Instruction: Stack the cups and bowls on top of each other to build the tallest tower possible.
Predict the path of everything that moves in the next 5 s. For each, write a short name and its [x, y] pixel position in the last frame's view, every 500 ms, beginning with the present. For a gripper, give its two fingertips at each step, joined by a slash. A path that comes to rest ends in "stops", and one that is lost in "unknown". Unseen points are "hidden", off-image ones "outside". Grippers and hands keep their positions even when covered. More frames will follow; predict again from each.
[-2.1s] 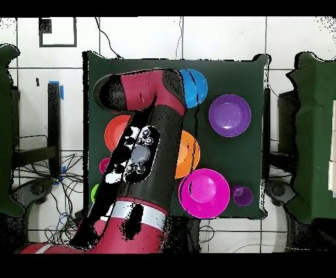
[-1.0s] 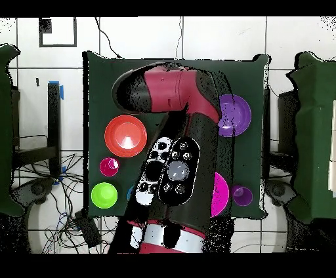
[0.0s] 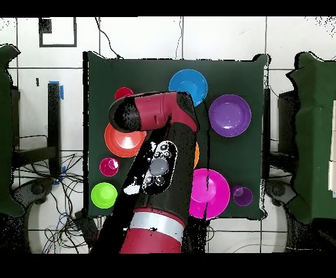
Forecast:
gripper: [166, 98]/[177, 98] [160, 111]/[171, 111] [159, 129]/[169, 129] [162, 143]/[171, 143] [161, 148]/[170, 149] [160, 150]/[169, 151] [157, 149]/[167, 151] [145, 147]/[155, 149] [137, 149]/[147, 150] [133, 154]/[142, 155] [141, 156]/[150, 157]

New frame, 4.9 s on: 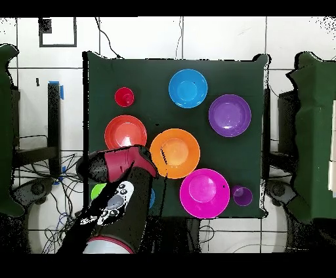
gripper: [139, 155]/[148, 156] [148, 154]/[157, 155] [154, 151]/[164, 152] [157, 153]/[166, 153] [156, 150]/[165, 151] [153, 144]/[162, 145] [151, 142]/[161, 143] [151, 144]/[160, 145] [150, 147]/[159, 148] [147, 148]/[156, 149] [146, 148]/[155, 149]

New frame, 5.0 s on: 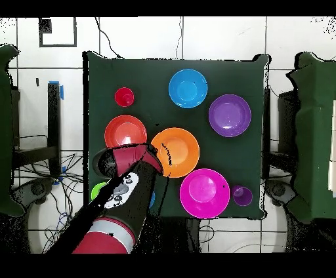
orange bowl: [174, 152] [174, 152] [174, 152] [176, 153] [178, 154] [177, 144] [178, 133] [188, 129] [197, 118] [189, 108] [179, 94]
gripper: [146, 148]/[155, 149] [146, 149]/[155, 150] [149, 154]/[158, 155] [157, 158]/[157, 158] [157, 157]/[157, 157] [155, 147]/[155, 147] [153, 133]/[153, 133] [162, 124]/[162, 124] [170, 111]/[170, 111] [162, 102]/[162, 102] [153, 89]/[153, 89]

